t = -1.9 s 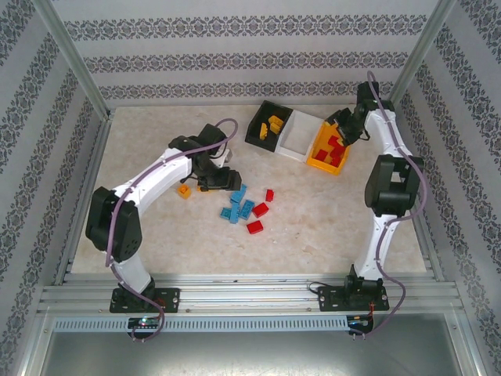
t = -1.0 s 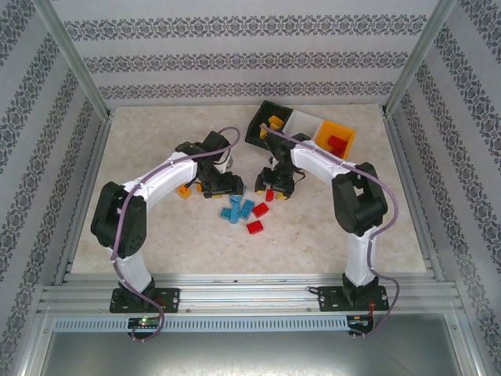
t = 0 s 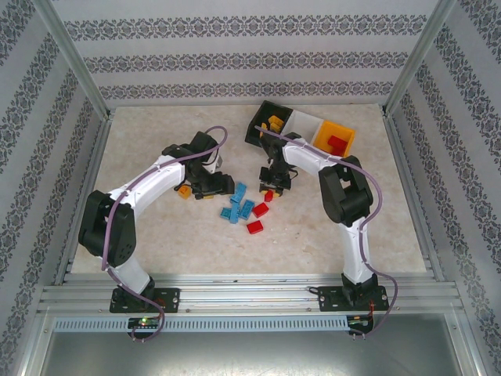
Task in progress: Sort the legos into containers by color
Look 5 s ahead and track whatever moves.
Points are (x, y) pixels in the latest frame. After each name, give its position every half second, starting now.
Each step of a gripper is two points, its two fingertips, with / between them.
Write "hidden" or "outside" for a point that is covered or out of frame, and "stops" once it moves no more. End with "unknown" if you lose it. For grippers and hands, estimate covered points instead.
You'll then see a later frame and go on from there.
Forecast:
small red lego brick: (268, 196) (308, 166) (322, 145) stops
blue lego brick: (240, 190) (240, 190) (240, 190) (240, 190) (240, 190) (240, 190) (238, 192) (237, 193) (240, 187) (261, 161) (289, 134)
robot's left gripper: (213, 196)/(230, 193) (217, 193)/(233, 190) (215, 193)/(232, 191) (215, 193)/(231, 191) (224, 187)/(241, 188) (230, 185)/(246, 190) (231, 187)/(244, 192) (233, 191)/(241, 194) (232, 185)/(241, 187) (259, 156)/(268, 153) (287, 132)/(292, 124)
robot's right gripper: (266, 194)/(272, 195) (310, 161)/(315, 165) (321, 141)/(327, 145) (324, 136)/(334, 144) (321, 151)/(332, 162) (312, 176)/(324, 187) (311, 175)/(323, 186) (311, 177)/(322, 188) (309, 177)/(321, 188) (311, 195)/(322, 206) (311, 216)/(323, 228)

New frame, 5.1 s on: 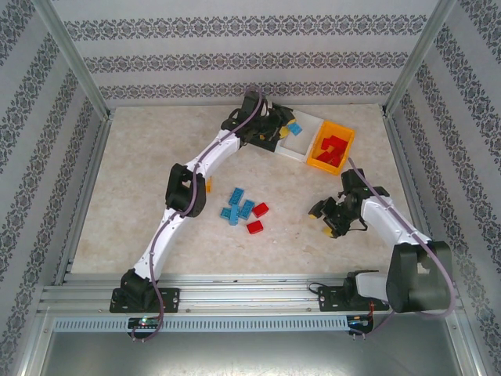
blue lego brick: (294, 128) (299, 130) (303, 131) stops
blue lego brick: (236, 197) (236, 197) (236, 197) (236, 197) (236, 197) (236, 197) (236, 197) (236, 197) (270, 149) (292, 141) (302, 142)
robot's left gripper: (288, 128)/(293, 120) (287, 129)/(293, 117) (265, 139)/(278, 131) (219, 190)/(236, 191) (223, 192)/(239, 194) (230, 195)/(245, 197) (232, 195)/(243, 197) (234, 195)/(241, 196) (269, 144)/(274, 140) (291, 134)/(295, 127) (291, 132)/(296, 121)
robot's right gripper: (311, 218)/(322, 230) (310, 218)/(321, 231) (292, 211)/(306, 221) (287, 213)/(301, 222) (285, 214)/(299, 224) (285, 214)/(299, 224) (285, 214)/(299, 224) (285, 215)/(299, 224) (301, 219)/(314, 230) (309, 222)/(321, 235) (309, 223)/(321, 235)

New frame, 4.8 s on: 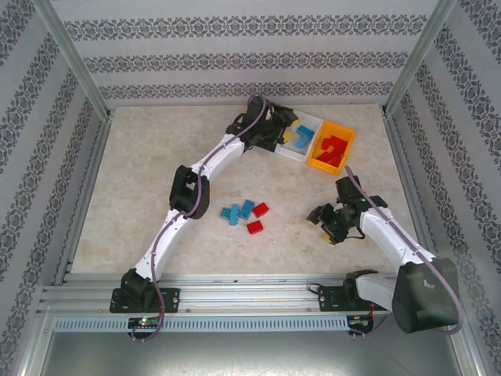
blue lego brick: (234, 215) (234, 215) (234, 215) (234, 215) (234, 215) (234, 215) (232, 215) (237, 202) (256, 178) (281, 152) (299, 133)
robot's left gripper: (291, 132)/(296, 121) (290, 135)/(297, 125) (267, 137)/(280, 132) (218, 204)/(233, 204) (223, 217)/(235, 217) (230, 214)/(241, 214) (228, 216)/(236, 217) (232, 209)/(237, 210) (269, 155)/(273, 153) (297, 129)/(300, 125) (295, 128)/(300, 119)
robot's right gripper: (310, 223)/(322, 235) (307, 225)/(319, 237) (296, 218)/(310, 229) (288, 219)/(302, 229) (287, 220)/(301, 230) (287, 220)/(301, 230) (287, 220)/(301, 230) (288, 220)/(302, 229) (305, 212)/(318, 224) (309, 220)/(320, 232) (310, 221)/(321, 234)

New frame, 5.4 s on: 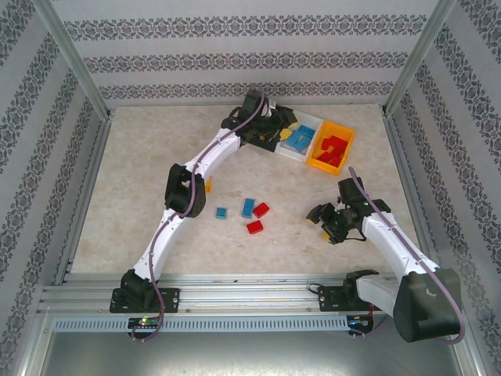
red lego brick: (261, 210) (261, 210) (261, 210) (261, 210) (261, 211) (273, 186) (307, 136) (327, 140) (333, 143) stops
robot's left gripper: (290, 131)/(296, 122) (248, 157)/(260, 152) (201, 195)/(215, 192) (196, 197)/(210, 195) (197, 199)/(211, 198) (195, 193)/(209, 191) (204, 178)/(217, 172) (210, 164)/(221, 156) (198, 174)/(210, 166) (194, 193)/(206, 185) (186, 196)/(200, 187)
robot's right gripper: (309, 221)/(321, 234) (284, 217)/(299, 226) (264, 204)/(278, 215) (256, 201)/(269, 213) (259, 208)/(269, 218) (268, 197)/(274, 203) (300, 123)/(303, 131) (329, 133)/(333, 141) (326, 136)/(335, 149) (288, 156)/(302, 167) (247, 212)/(267, 205)

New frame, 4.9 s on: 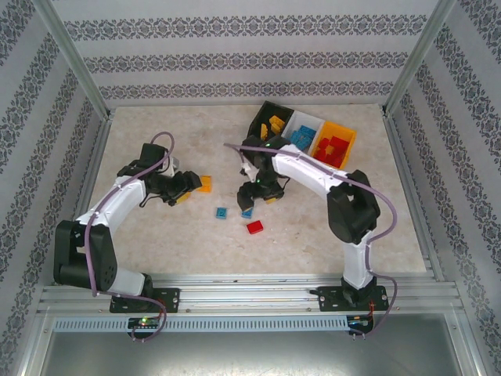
red lego brick: (254, 227) (254, 227) (258, 227) (265, 221) (305, 167) (328, 140) (330, 144) stops
robot's left gripper: (187, 196)/(200, 187) (183, 193)/(197, 184) (181, 192)/(195, 183) (181, 191)/(194, 182) (184, 188)/(197, 178) (183, 186)/(195, 175) (180, 185)/(193, 174) (178, 191)/(193, 178) (168, 198)/(189, 183) (158, 201)/(179, 185) (157, 204)/(179, 188)
robot's right gripper: (247, 208)/(268, 202) (246, 230)/(266, 222) (250, 228)/(266, 222) (255, 225)/(267, 222) (299, 155)/(311, 158) (326, 135)/(336, 140) (327, 131)/(342, 140) (305, 134)/(324, 143) (239, 174)/(259, 179) (204, 178)/(221, 184) (202, 185)/(212, 189)

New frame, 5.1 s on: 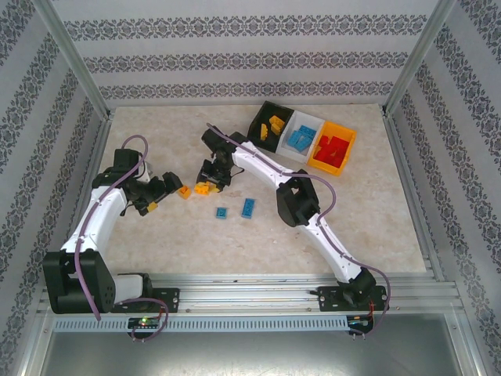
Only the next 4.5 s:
yellow lego brick: (202, 189) (212, 193) (210, 194) (220, 197) (230, 200) (231, 201) (233, 199) (246, 182) (273, 127) (272, 136)
robot's right gripper: (202, 185)/(212, 190) (231, 182)/(243, 187) (203, 187)/(221, 192) (207, 192)/(225, 197) (231, 193)/(250, 197) (221, 195)/(239, 198) (227, 200)/(240, 202) (240, 187)/(249, 189) (268, 121)/(275, 126) (269, 115)/(279, 126)

